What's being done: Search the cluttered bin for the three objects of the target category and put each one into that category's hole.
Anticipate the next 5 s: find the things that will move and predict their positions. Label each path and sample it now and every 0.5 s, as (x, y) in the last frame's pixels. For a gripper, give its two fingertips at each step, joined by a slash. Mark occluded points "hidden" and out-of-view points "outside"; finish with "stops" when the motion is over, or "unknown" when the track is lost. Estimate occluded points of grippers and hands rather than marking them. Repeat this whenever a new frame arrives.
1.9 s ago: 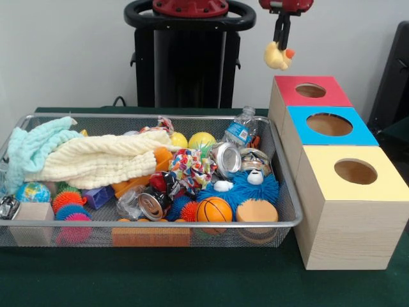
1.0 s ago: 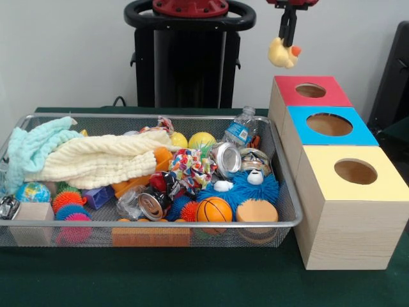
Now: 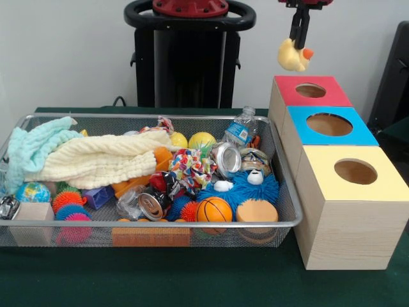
yellow plush duck: (295, 56) (298, 72) (309, 85) (316, 86) (311, 85) (302, 82) (313, 78) (316, 82) (313, 86) (307, 88) (302, 91)
gripper: (292, 44)/(292, 44) (296, 59)/(296, 59) (309, 73)/(309, 73) (321, 75)/(321, 75) (312, 74)/(312, 74) (299, 72)/(299, 72) (309, 67)/(309, 67) (319, 68)/(319, 68) (311, 75)/(311, 75) (306, 76)/(306, 76) (296, 84)/(296, 84)

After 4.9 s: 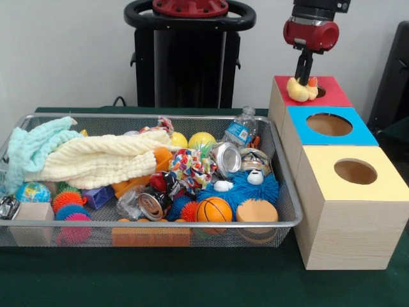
yellow plush duck: (302, 90) (303, 92) (305, 94) (307, 96) (309, 97) (316, 96) (347, 97) (361, 67) (368, 12) (353, 8) (341, 57)
gripper: (296, 82)/(296, 82) (298, 90)/(298, 90) (300, 89)/(300, 89) (305, 94)/(305, 94) (308, 97)/(308, 97) (313, 96)/(313, 96) (347, 95)/(347, 95) (369, 66)/(369, 66) outside outside (341, 43)/(341, 43)

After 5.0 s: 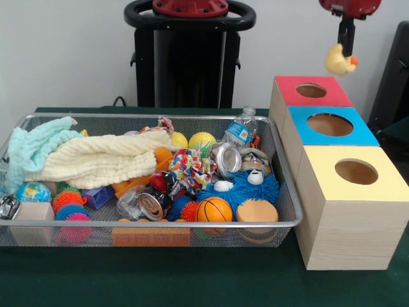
yellow plush duck: (339, 61) (321, 88) (313, 82) (330, 80) (350, 79) (357, 72) (350, 61) (335, 61) (325, 65) (321, 67) (305, 67)
gripper: (341, 49)/(341, 49) (321, 78)/(321, 78) (313, 70)/(313, 70) (329, 64)/(329, 64) (353, 71)/(353, 71) (355, 64)/(355, 64) (353, 49)/(353, 49) (334, 51)/(334, 51) (326, 56)/(326, 56) (323, 58)/(323, 58) (306, 57)/(306, 57)

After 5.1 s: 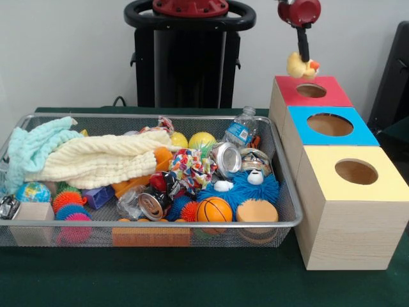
yellow plush duck: (302, 67) (291, 74) (315, 77) (317, 83) (311, 85) (309, 86) (309, 86) (309, 86) (309, 86) hidden hidden
gripper: (301, 57)/(301, 57) (292, 63)/(292, 63) (315, 66)/(315, 66) (319, 72)/(319, 72) (311, 75)/(311, 75) (311, 77)/(311, 77) (311, 81)/(311, 81) stops

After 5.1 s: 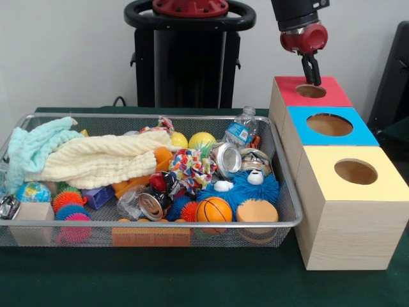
gripper: (314, 81)/(309, 81) (314, 82)/(308, 81) (313, 84)/(307, 81) (301, 84)/(294, 77) (285, 86)/(277, 74) (281, 86)/(272, 75) (271, 91)/(260, 82) (231, 93)/(223, 84) (219, 93)/(211, 85) (255, 101)/(242, 93) (243, 112)/(231, 105)

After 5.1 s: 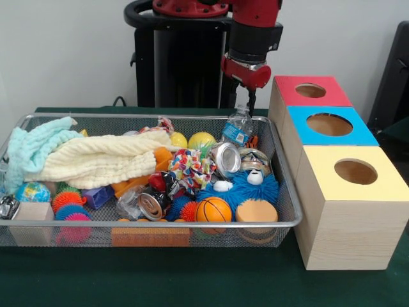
clear plastic bottle with blue label: (236, 130) (236, 130) (236, 129) (246, 133) (249, 134) stops
gripper: (245, 111)/(232, 103) (243, 113)/(230, 106) (239, 115)/(227, 108) (208, 121)/(200, 113) (198, 126)/(193, 116) (205, 126)/(199, 116) (224, 125)/(216, 116) (226, 125)/(218, 116) (228, 124)/(220, 115) (228, 124)/(222, 115) (235, 123)/(230, 113)

